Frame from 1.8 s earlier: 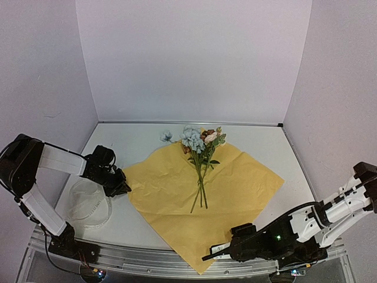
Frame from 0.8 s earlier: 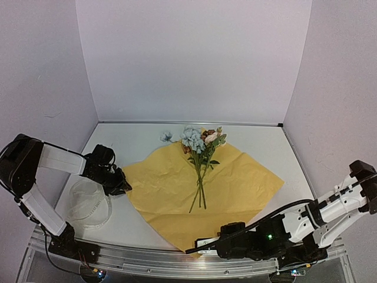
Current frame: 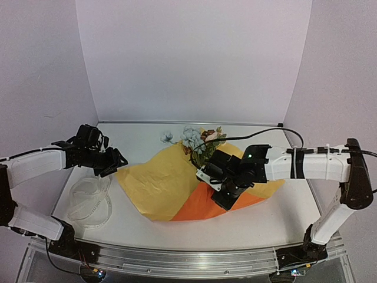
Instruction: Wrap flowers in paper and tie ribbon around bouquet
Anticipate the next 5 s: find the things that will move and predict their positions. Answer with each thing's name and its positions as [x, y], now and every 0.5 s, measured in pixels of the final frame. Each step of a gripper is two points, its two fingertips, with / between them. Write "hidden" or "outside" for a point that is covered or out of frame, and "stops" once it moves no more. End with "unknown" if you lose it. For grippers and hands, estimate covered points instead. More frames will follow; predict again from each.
left gripper: [128, 163]/[117, 171] [157, 173]/[156, 176] [181, 190]/[180, 193] [185, 188]/[183, 191] [189, 186]/[187, 189] [192, 183]/[190, 186] [194, 180]/[192, 183] [193, 179]/[191, 182] [192, 178]/[191, 181] [189, 183]/[188, 186] [183, 197]/[181, 200]
right gripper: [211, 197]/[213, 199] [211, 183]/[212, 186] [210, 182]/[211, 185] [215, 182]/[218, 189] [221, 182]/[225, 193] [225, 182]/[230, 197] [222, 184]/[226, 199] [222, 186]/[226, 201] [222, 187]/[227, 202] [225, 189]/[230, 204] [232, 191]/[237, 207]

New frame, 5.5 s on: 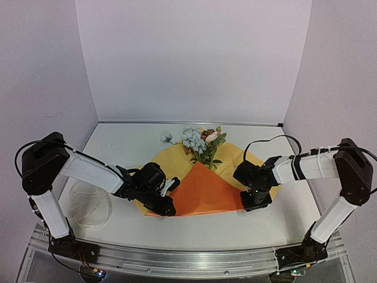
bunch of artificial flowers: [200, 153] [200, 153] [200, 153] [200, 153] [200, 153] [200, 153] [200, 153] [202, 153] [205, 154] [206, 154] [208, 155]
left gripper: [176, 212]/[174, 215] [179, 207]/[176, 210] [181, 203]/[178, 206] [207, 203]/[205, 206] [233, 203]/[231, 206] [236, 203]/[234, 206] [236, 204]/[233, 207] [236, 204]/[234, 207] [237, 205]/[235, 207] [238, 206]/[236, 208] [239, 207]/[237, 210]
right gripper: [240, 194]/[245, 210] [250, 196]/[261, 207] [260, 199]/[275, 203] [261, 191]/[274, 200] [263, 183]/[273, 196] [265, 183]/[274, 196] [267, 185]/[274, 198] [268, 185]/[274, 194] [270, 184]/[273, 189] [271, 186]/[274, 191] [271, 189]/[279, 199]

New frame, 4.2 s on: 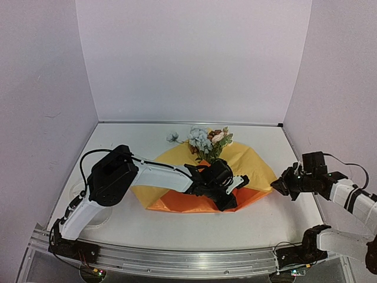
left gripper: [237, 205]/[235, 208] [238, 206]/[236, 209] [239, 208]/[237, 210] [239, 208]/[237, 210] [239, 208]/[237, 210] [239, 208]/[237, 210] [239, 208]/[236, 210] [239, 208]/[236, 210] [222, 198]/[219, 201] [179, 203]/[177, 206] [178, 203]/[175, 206]
right gripper: [270, 184]/[272, 186] [271, 187]/[276, 194] [272, 188]/[279, 198] [273, 188]/[277, 195] [274, 191]/[279, 200] [274, 190]/[278, 199] [271, 183]/[274, 189] [269, 176]/[270, 179] [266, 176]/[268, 179] [267, 177]/[269, 180] [258, 171]/[259, 174]

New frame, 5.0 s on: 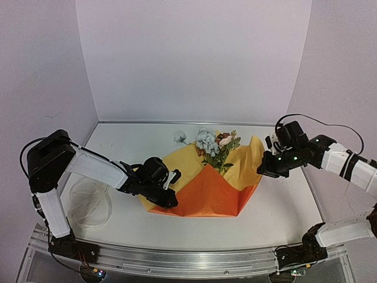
yellow and orange wrapping paper: [199, 179] [196, 180] [193, 182] [193, 181] [194, 180] [194, 180] [194, 180] [194, 180] [193, 179] stops
left gripper: [178, 203]/[176, 206] [178, 203]/[176, 206] [179, 202]/[177, 205] [193, 185]/[191, 188] [207, 168]/[205, 171] [211, 168]/[209, 171] [210, 166]/[208, 169] [206, 168]/[204, 171] [201, 170]/[200, 173] [197, 172]/[196, 174] [197, 171]/[195, 174]
right gripper: [257, 171]/[258, 173] [232, 169]/[240, 173] [211, 168]/[224, 173] [219, 180]/[232, 184] [227, 191]/[239, 194] [235, 195]/[248, 198] [241, 199]/[254, 200] [240, 199]/[254, 200] [233, 201]/[243, 203] [227, 203]/[233, 206] [228, 208]/[232, 211]

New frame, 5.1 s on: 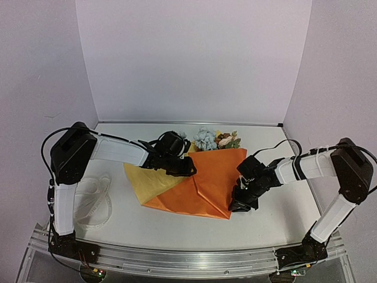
left gripper: [197, 171]/[195, 174] [211, 178]/[210, 181] [211, 186]/[209, 189] [203, 196]/[200, 199] [201, 198]/[199, 201] [200, 198]/[199, 201] [196, 195]/[194, 198] [188, 189]/[186, 192] [180, 184]/[178, 187] [173, 183]/[171, 186] [168, 190]/[166, 193]
right gripper: [229, 209]/[232, 212] [228, 208]/[233, 211] [227, 204]/[232, 207] [226, 198]/[230, 201] [228, 185]/[232, 189] [231, 171]/[234, 176] [228, 168]/[232, 172] [221, 173]/[224, 177] [213, 179]/[216, 182] [205, 185]/[209, 188] [197, 193]/[200, 196]

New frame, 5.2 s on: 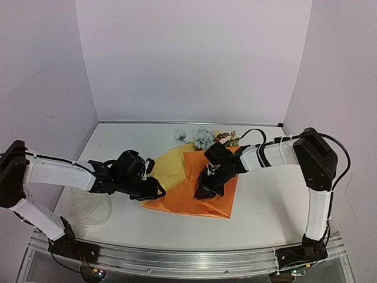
yellow and orange wrapping paper: [188, 178] [188, 178] [188, 178] [188, 177] [189, 176] [189, 174] [194, 174] [202, 175] [203, 175] [205, 176] [208, 177]
left gripper: [166, 193]/[164, 196] [173, 205]/[172, 208] [159, 205]/[156, 209] [139, 192]/[136, 197] [141, 184]/[139, 188] [145, 176]/[143, 179] [158, 168]/[156, 171] [178, 160]/[177, 163] [181, 158]/[179, 161] [185, 158]/[183, 160] [200, 164]/[198, 167]
right gripper: [194, 196]/[197, 199] [193, 199]/[196, 201] [192, 198]/[194, 200] [191, 198]/[194, 200] [190, 197]/[193, 200] [189, 197]/[192, 199] [189, 197]/[192, 200] [189, 197]/[192, 200] [187, 199]/[193, 202] [193, 187]/[200, 190] [212, 186]/[219, 189]

